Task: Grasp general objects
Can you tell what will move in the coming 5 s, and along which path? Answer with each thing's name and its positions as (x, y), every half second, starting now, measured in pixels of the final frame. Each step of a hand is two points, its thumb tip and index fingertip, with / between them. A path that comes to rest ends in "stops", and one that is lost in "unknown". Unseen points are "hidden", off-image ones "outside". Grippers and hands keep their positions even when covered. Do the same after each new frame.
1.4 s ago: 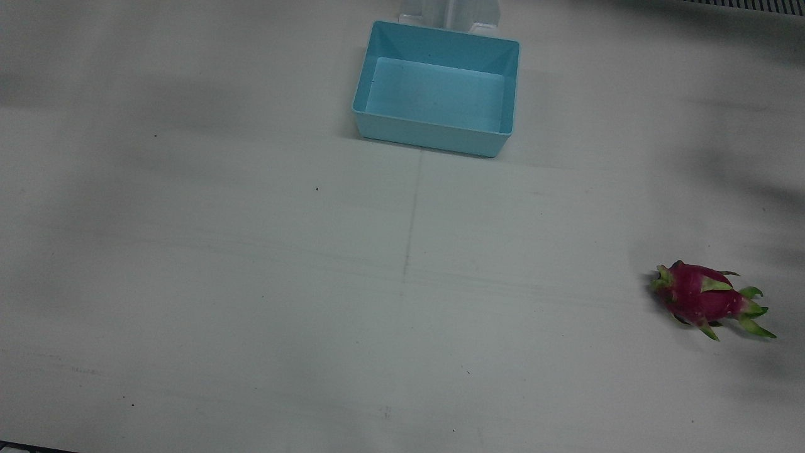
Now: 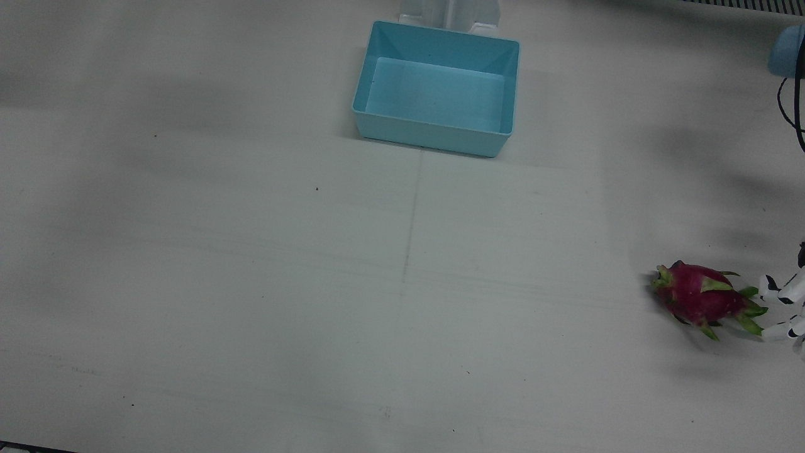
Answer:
pink dragon fruit: (703, 296) (703, 296) (703, 296) (703, 296) (703, 296) (703, 296) (703, 296) (703, 296) (701, 298) (699, 298) (685, 276)
white five-fingered robot hand: (803, 254)/(763, 281) (778, 265)/(732, 304) (754, 275)/(701, 328) (734, 283)/(676, 344) (725, 281)/(669, 338) (717, 279)/(662, 330) (708, 274)/(660, 316) (700, 270)/(658, 303) (696, 269)/(655, 300) (691, 267)/(652, 296) (683, 248)/(643, 272)

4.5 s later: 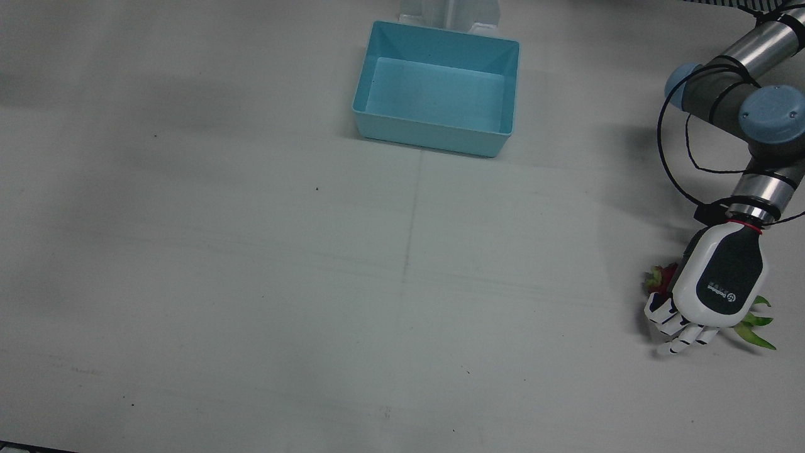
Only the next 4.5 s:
pink dragon fruit: (699, 299) (686, 278) (672, 256) (658, 232) (602, 161) (546, 89) (507, 50) (485, 45) (465, 51) (446, 74)
white five-fingered robot hand: (692, 268)/(653, 297) (684, 249)/(644, 274) (676, 230)/(634, 250) (667, 210)/(624, 226) (614, 138)/(571, 145) (562, 67)/(517, 63) (525, 30)/(478, 20) (502, 27)/(452, 15) (484, 28)/(431, 12) (474, 33)/(415, 10)

